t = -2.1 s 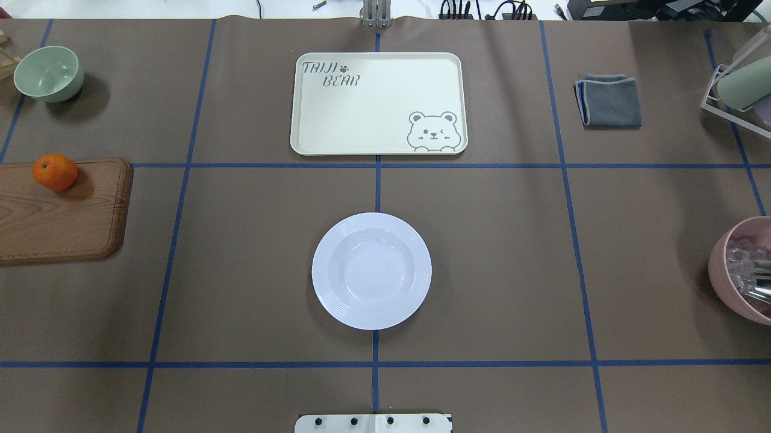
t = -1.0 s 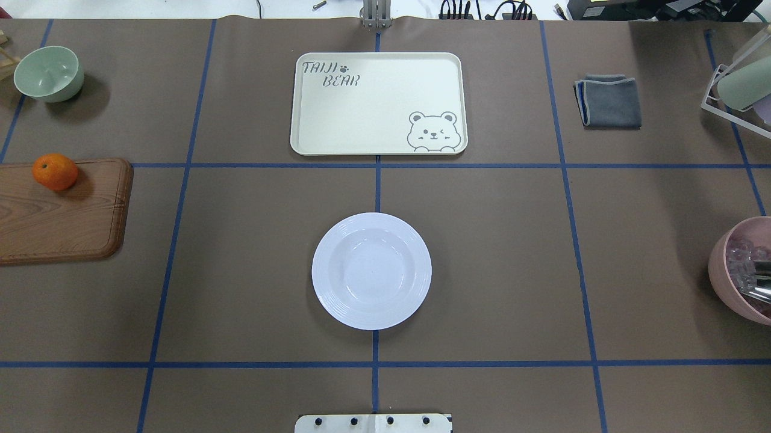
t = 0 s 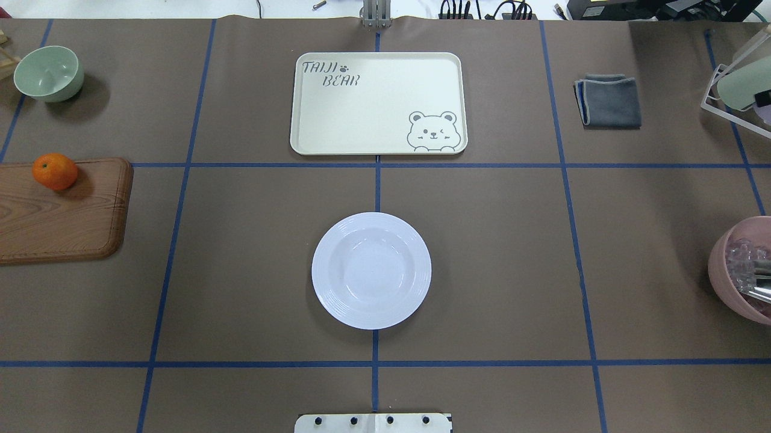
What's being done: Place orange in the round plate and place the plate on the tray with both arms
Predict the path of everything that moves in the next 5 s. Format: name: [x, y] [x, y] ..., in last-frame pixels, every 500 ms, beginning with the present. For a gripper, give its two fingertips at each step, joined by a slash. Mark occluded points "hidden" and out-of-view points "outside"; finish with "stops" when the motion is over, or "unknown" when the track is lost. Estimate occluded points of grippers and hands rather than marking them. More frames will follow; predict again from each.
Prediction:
orange: [55, 172] [55, 172] [55, 172] [55, 172] [59, 171] [62, 169] [108, 171] [200, 177] [293, 183] [319, 211] [344, 240]
robot's left gripper: outside outside/[19, 140] [8, 150]/[47, 162] [28, 160]/[67, 172] [40, 162]/[76, 173] [49, 164]/[78, 173] [87, 137]/[117, 142] [195, 146]/[229, 146] [300, 196]/[338, 194] [347, 248]/[384, 246] [350, 268]/[387, 268]
robot's right gripper: [746, 100]/outside [627, 120]/[673, 116] [599, 136]/[645, 135] [599, 137]/[645, 135] [600, 137]/[646, 135] [600, 137]/[646, 136] [600, 137]/[645, 135] [593, 138]/[638, 137] [557, 138]/[598, 152] [514, 155]/[546, 181] [490, 173]/[521, 199]

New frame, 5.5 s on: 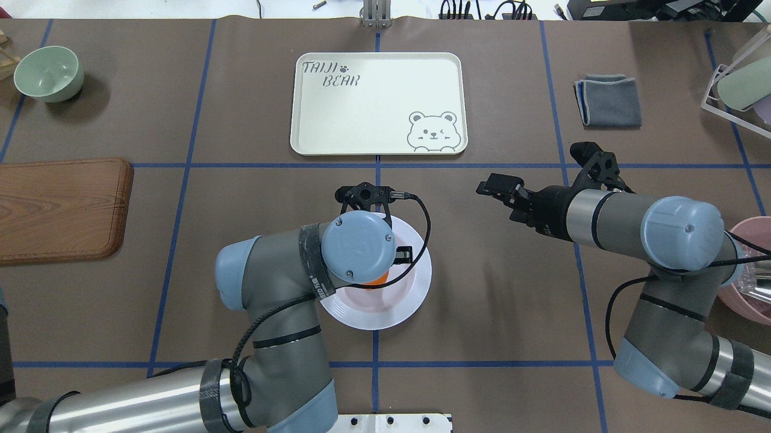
orange: [371, 271] [370, 271] [370, 271] [370, 271] [370, 271] [370, 271] [366, 267] [367, 250] [364, 239] [361, 165] [363, 117]
white round plate: [371, 271] [371, 271] [371, 271] [371, 271] [371, 271] [371, 271] [368, 267] [372, 251] [371, 245] [368, 182] [368, 132]
robot's left gripper: [345, 257]/[393, 258] [254, 173]/[303, 179] [90, 91]/[143, 98] outside/[10, 82] outside outside outside outside outside outside outside
robot's right gripper: [478, 187]/[509, 212] [457, 210]/[485, 238] [415, 242]/[439, 274] [401, 270]/[425, 301] [397, 283]/[422, 310] [390, 287]/[408, 306] [395, 289]/[403, 299] [400, 271]/[403, 276] [398, 250]/[399, 252] [397, 210]/[397, 212] [399, 147]/[400, 149]

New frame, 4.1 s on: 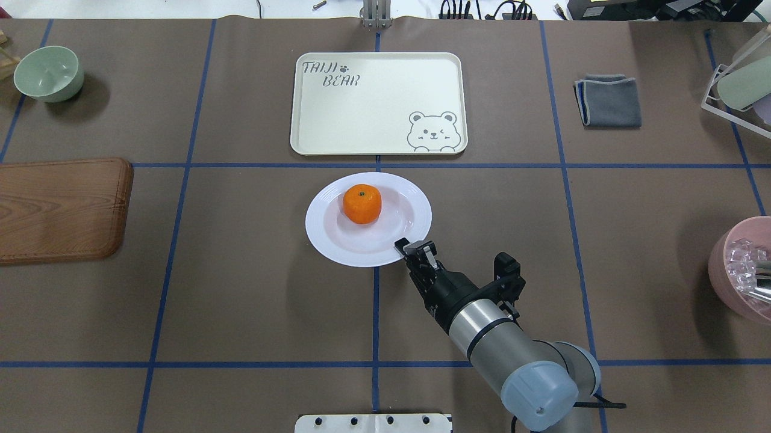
orange: [361, 203] [361, 150] [364, 104] [368, 69] [374, 68] [372, 78] stops
white round plate: [369, 219] [368, 167] [368, 118] [370, 81] [373, 77] [369, 90] stops
robot's right gripper: [398, 240]/[399, 242] [397, 189]/[398, 191] [395, 131]/[395, 134] [388, 90]/[388, 92] [390, 99]/[390, 101] [386, 118]/[390, 130] [400, 106]/[430, 133] [485, 102]/[528, 112] [627, 102]/[674, 95] outside outside

